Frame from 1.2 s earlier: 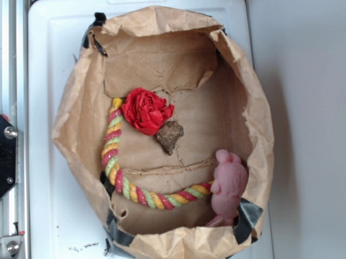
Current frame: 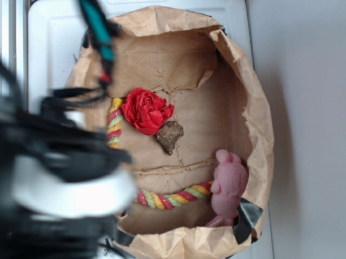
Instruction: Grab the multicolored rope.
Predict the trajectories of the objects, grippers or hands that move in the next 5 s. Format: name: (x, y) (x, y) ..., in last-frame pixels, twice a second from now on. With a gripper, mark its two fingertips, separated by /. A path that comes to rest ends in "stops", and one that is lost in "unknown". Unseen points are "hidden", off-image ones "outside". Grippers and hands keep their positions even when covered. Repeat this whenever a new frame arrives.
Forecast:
black robot gripper: (84, 132)/(84, 221) (138, 140)/(138, 223) (164, 142)/(163, 217) (168, 135)/(166, 210) (169, 117)/(168, 194) (169, 105)/(168, 180) (156, 134)/(154, 208) (162, 148)/(158, 217) (159, 149)/(154, 216) (153, 152)/(148, 214) (156, 163)/(151, 213)

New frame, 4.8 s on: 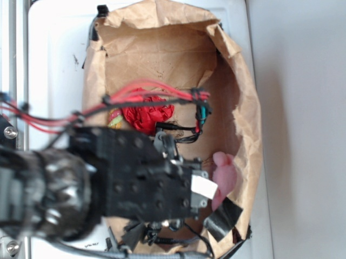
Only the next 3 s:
multicolored twisted rope: (135, 176) (134, 179) (132, 181) (132, 180) (131, 177) (130, 164) (124, 139)
black robot gripper: (157, 158)/(151, 214) (155, 172)/(151, 212) (154, 187)/(150, 211) (150, 191)/(147, 208) (145, 187)/(142, 204) (143, 171)/(141, 188) (142, 146)/(141, 165)

